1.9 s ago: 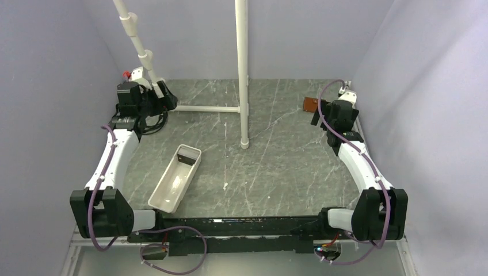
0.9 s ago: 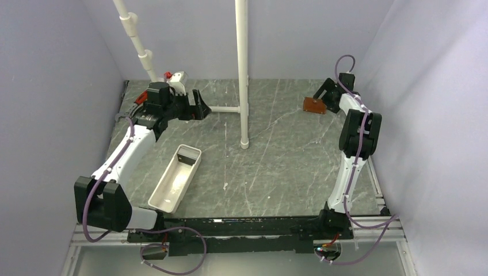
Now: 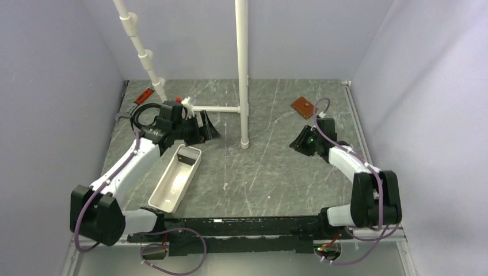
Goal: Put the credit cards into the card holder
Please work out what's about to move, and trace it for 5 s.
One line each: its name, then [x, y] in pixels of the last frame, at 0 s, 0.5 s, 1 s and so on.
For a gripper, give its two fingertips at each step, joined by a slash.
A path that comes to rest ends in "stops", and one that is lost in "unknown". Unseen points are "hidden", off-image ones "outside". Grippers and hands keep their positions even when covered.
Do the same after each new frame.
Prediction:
brown leather card holder: [304, 108] [304, 108] [294, 117] [286, 130] [278, 153] [268, 180] [266, 186] [264, 183] stops
robot's left gripper: [206, 140]/[221, 135] [213, 169]/[228, 168] [218, 179]/[233, 179] [229, 179]/[245, 179] [244, 178]/[264, 184] [241, 171]/[259, 177] [248, 175]/[262, 179] [252, 186]/[261, 187] [249, 183]/[253, 182] [256, 178]/[256, 178] [256, 178]/[256, 178]
robot's right gripper: [291, 145]/[296, 148] [305, 88]/[320, 94] [301, 103]/[304, 103] [282, 133]/[283, 133] [280, 127]/[292, 130] [273, 165]/[286, 164] [269, 183]/[280, 190] [263, 173]/[270, 177] [256, 171]/[267, 170] [257, 176]/[264, 173] [262, 172]/[263, 172]

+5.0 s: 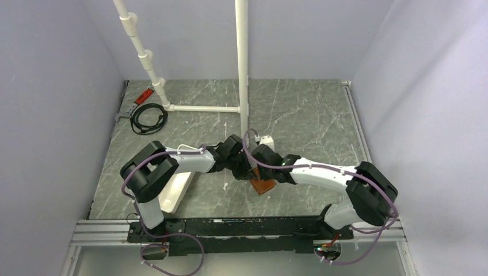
brown leather card holder: [262, 180] [262, 180] [262, 180] [262, 180] [261, 178] [259, 179] [258, 179] [266, 178] [271, 177] [270, 172] [270, 172]
robot's left gripper: [256, 178]/[256, 178] [256, 178]/[256, 178] [256, 178]/[256, 178] [248, 176]/[257, 175] [239, 179]/[259, 176] [245, 175]/[260, 171] [242, 175]/[254, 173] [241, 179]/[254, 176] [249, 177]/[254, 175] [255, 171]/[255, 171] [255, 169]/[255, 169]
robot's right gripper: [263, 172]/[264, 172] [270, 171]/[281, 171] [266, 176]/[272, 174] [272, 169]/[273, 169] [265, 170]/[266, 170] [264, 166]/[264, 166] [267, 168]/[267, 168] [293, 175]/[294, 175] [295, 175]/[296, 175] [288, 170]/[297, 175] [265, 162]/[280, 162]

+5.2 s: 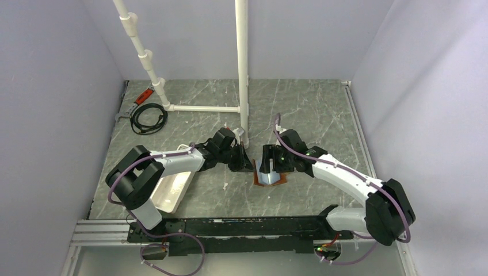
robot's left gripper: [255, 169]/[255, 169] [255, 170]/[255, 170] [255, 170]/[255, 170] [254, 171]/[254, 171] [253, 172]/[253, 172] [243, 173]/[251, 172] [257, 178]/[258, 178] stops
robot's right gripper: [260, 170]/[276, 169] [260, 172]/[274, 170] [261, 171]/[274, 169] [263, 171]/[272, 170] [277, 169]/[288, 170] [273, 170]/[280, 171] [274, 173]/[280, 174] [274, 173]/[279, 174] [273, 176]/[279, 177] stops

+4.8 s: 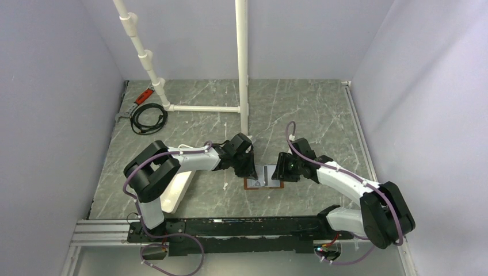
brown leather card holder: [264, 177] [264, 177] [264, 177] [261, 177] [259, 177] [257, 176] [248, 175] stops
robot's left gripper: [257, 178]/[257, 178] [257, 178]/[257, 178] [257, 178]/[257, 178] [257, 178]/[257, 178] [255, 178]/[255, 178] [252, 178]/[254, 178] [240, 174]/[247, 173] [227, 174]/[232, 173] [229, 178]/[232, 178] stops
robot's right gripper: [272, 177]/[280, 179] [271, 174]/[278, 175] [270, 179]/[277, 180] [262, 178]/[270, 179] [258, 178]/[267, 180] [255, 174]/[263, 177] [242, 172]/[249, 173] [245, 169]/[252, 170] [257, 178]/[262, 179] [255, 179]/[260, 181] [248, 177]/[255, 179]

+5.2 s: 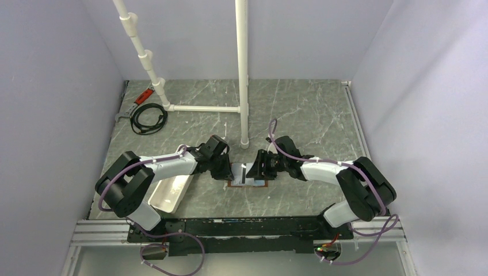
robot's left gripper: [232, 179]/[234, 178] [232, 179]/[233, 178] [237, 171]/[240, 171] [242, 172]/[242, 172] [247, 175]/[247, 175] [250, 177]/[250, 177] [250, 177]/[250, 177] [250, 177]/[250, 177] [240, 170]/[243, 170] [218, 179]/[229, 177] [234, 176]/[236, 176]
robot's right gripper: [246, 176]/[253, 178] [244, 174]/[250, 176] [255, 176]/[264, 178] [258, 174]/[265, 176] [257, 176]/[264, 178] [258, 176]/[266, 178] [257, 176]/[264, 178] [254, 177]/[260, 179] [245, 175]/[252, 177] [237, 172]/[243, 172] [255, 175]/[262, 175]

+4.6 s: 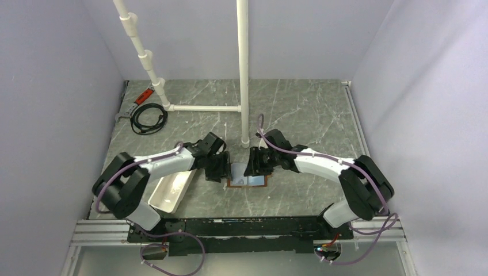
brown leather card holder: [248, 175] [253, 174] [257, 173] stops
robot's left gripper: [221, 180]/[232, 179] [235, 176]/[236, 176] [229, 176]/[239, 174] [232, 170]/[244, 169] [237, 169]/[243, 168] [238, 169]/[243, 168] [238, 168]/[242, 168] [228, 173]/[239, 171] [194, 158]/[208, 153] [182, 161]/[191, 149] [184, 162]/[190, 149]
robot's right gripper: [245, 174]/[252, 174] [256, 176]/[261, 175] [259, 176]/[260, 176] [264, 165]/[265, 165] [258, 169]/[260, 170] [256, 171]/[257, 171] [253, 171]/[256, 172] [253, 171]/[259, 171] [257, 169]/[264, 168] stops

